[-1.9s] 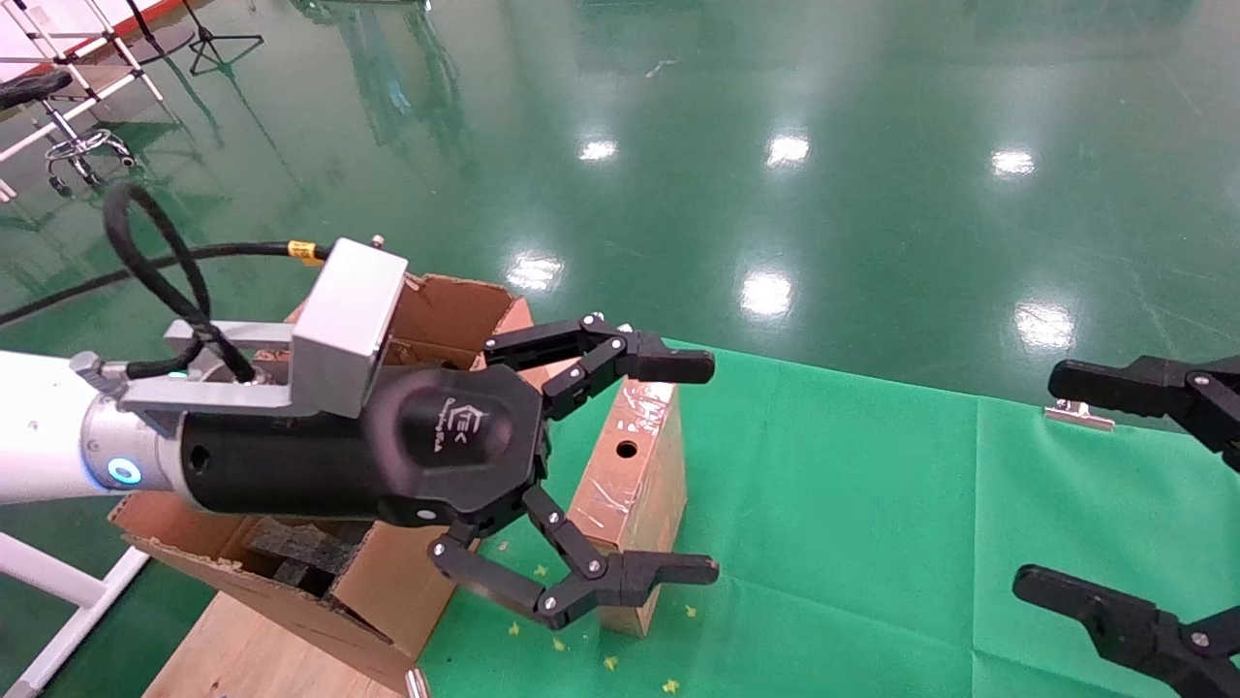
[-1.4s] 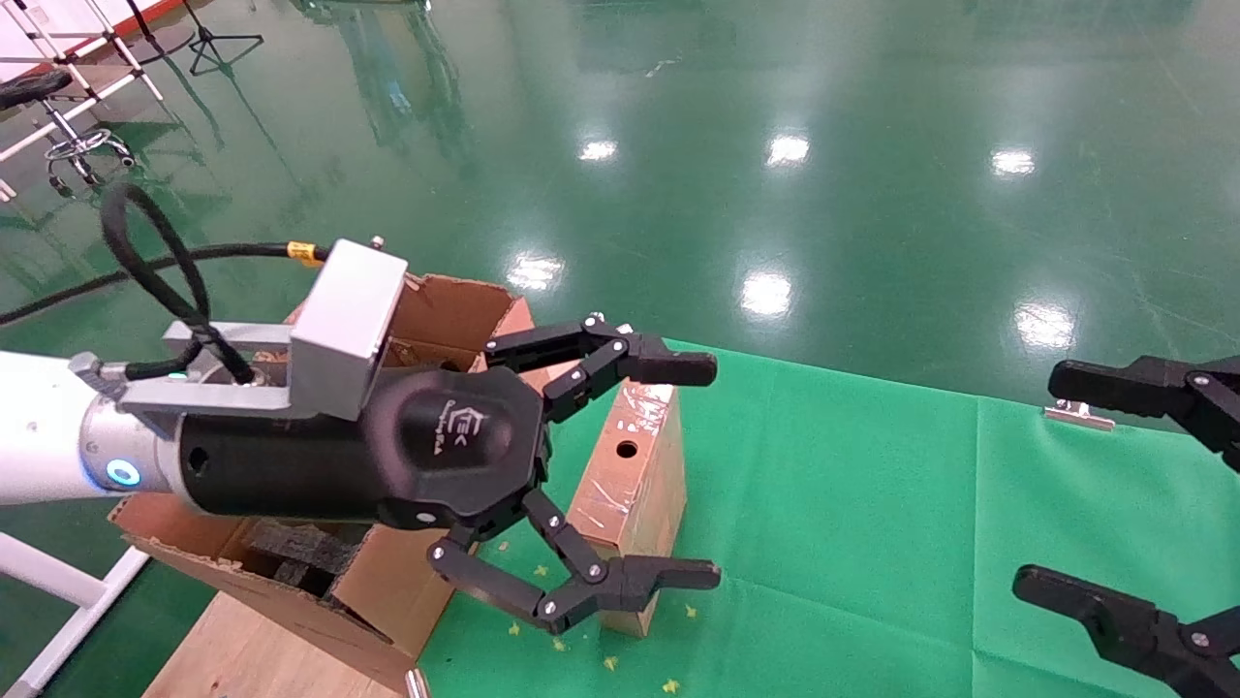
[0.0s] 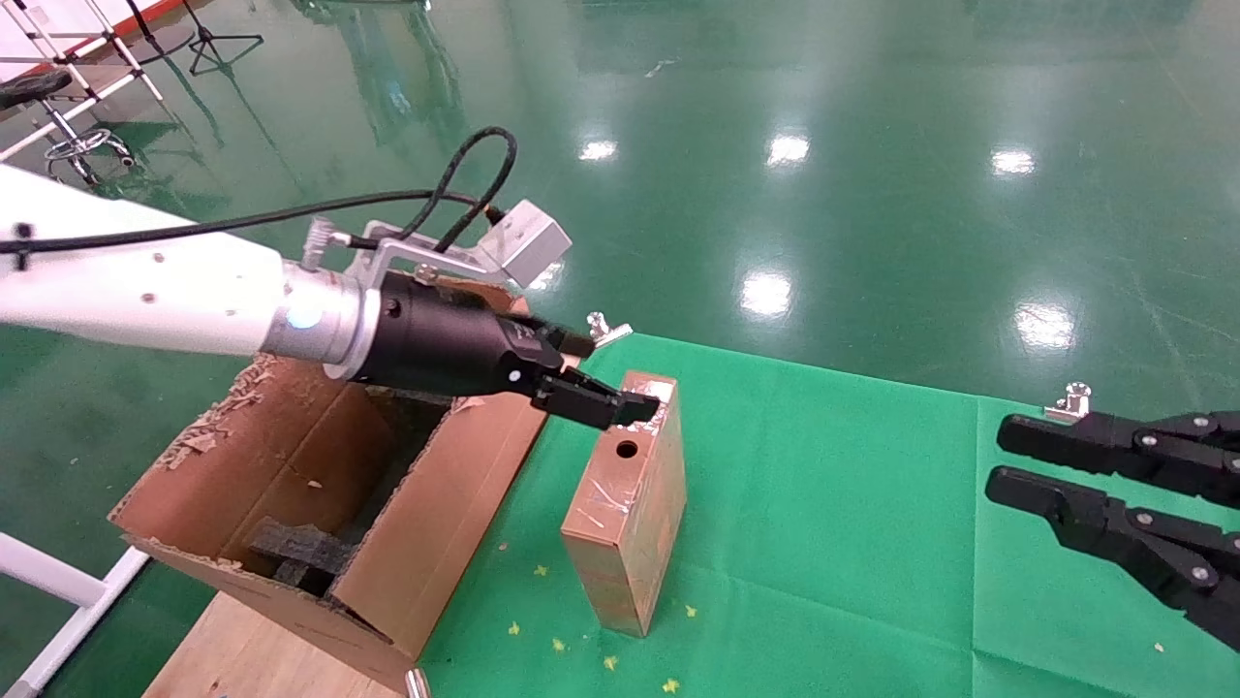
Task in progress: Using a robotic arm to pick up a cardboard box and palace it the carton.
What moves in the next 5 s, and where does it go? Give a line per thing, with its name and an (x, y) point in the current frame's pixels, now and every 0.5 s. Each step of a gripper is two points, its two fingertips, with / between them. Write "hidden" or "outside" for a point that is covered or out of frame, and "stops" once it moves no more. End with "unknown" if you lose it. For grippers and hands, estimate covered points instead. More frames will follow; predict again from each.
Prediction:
small brown cardboard box: (628, 504) (628, 504) (628, 504) (628, 504) (628, 504) (630, 485) (598, 347) (460, 218) (323, 332) (308, 430) (305, 440)
robot's left gripper: (657, 405)/(612, 349) (683, 414)/(620, 377) (698, 464)/(630, 425) (694, 480)/(626, 440) (693, 478)/(630, 441) (686, 468)/(640, 441) (650, 294)/(627, 282) (431, 170)/(410, 158) (336, 322)/(319, 313) (307, 384)/(291, 375) (285, 403)/(269, 394)
robot's right gripper: (1190, 549)/(1201, 485) (1188, 522)/(1191, 507) (1188, 519)/(1190, 509) (1189, 519)/(1190, 509) (1188, 529)/(1193, 500) (1196, 568)/(1212, 471) (1228, 623)/outside outside stops

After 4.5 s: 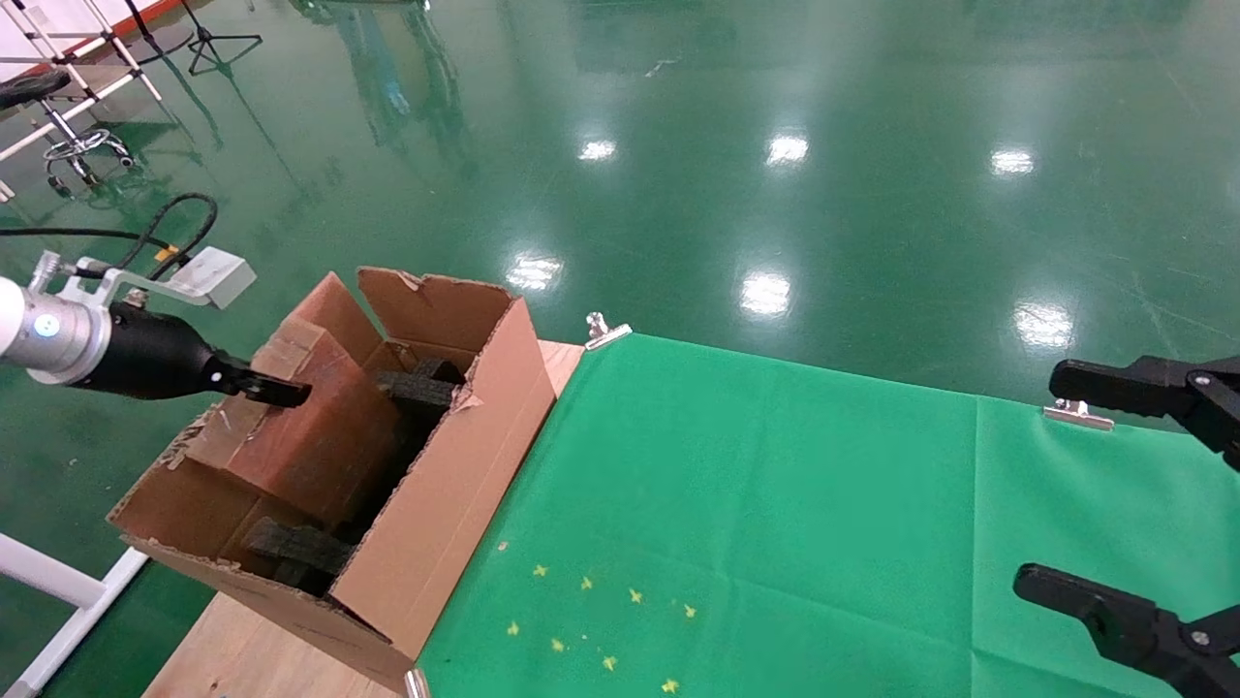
small brown cardboard box: (308, 430) (305, 440) (303, 450) (300, 459) (320, 450) (368, 496) stops
robot's left gripper: (307, 384)/(291, 375) (285, 403)/(269, 394) (310, 425)/(296, 418) (312, 431)/(297, 424) (316, 433)/(291, 422) (334, 370)/(289, 351) (329, 301)/(274, 276) (364, 307)/(311, 281) (477, 309)/(435, 274) (582, 332)/(548, 279) (665, 403)/(644, 309)

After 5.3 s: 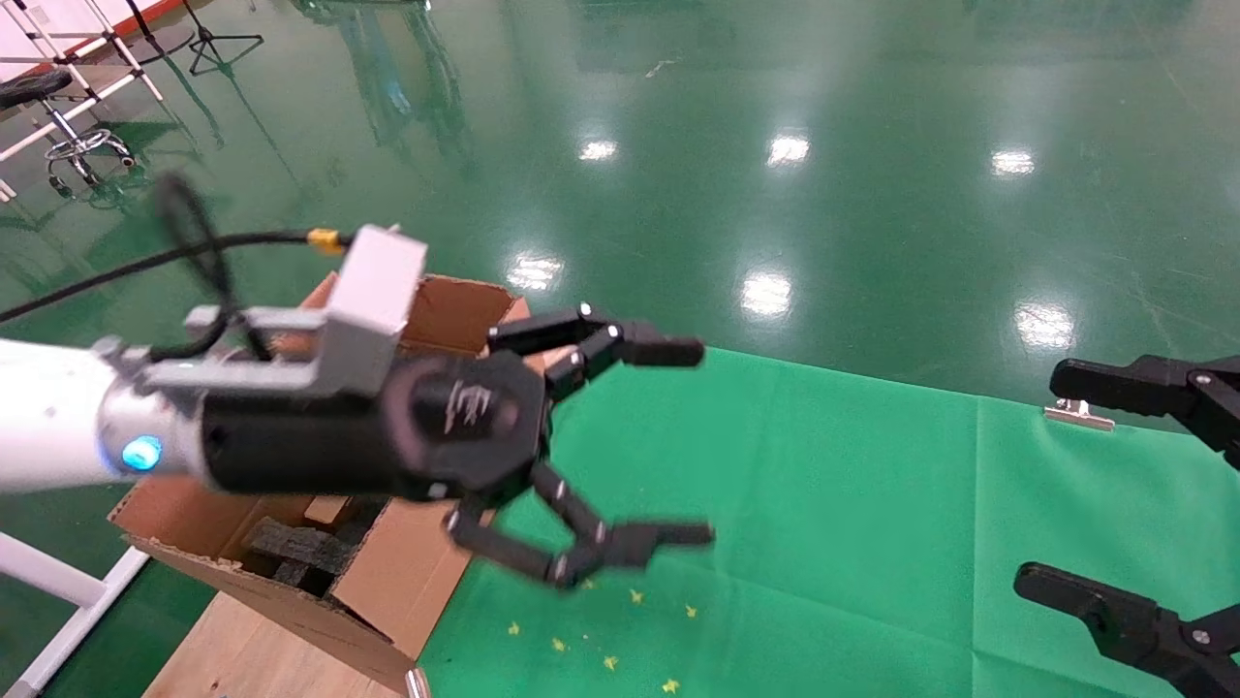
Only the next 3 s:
robot's left gripper: (700, 503)/(693, 358) (707, 581)/(711, 397) (706, 559)/(707, 386) stops

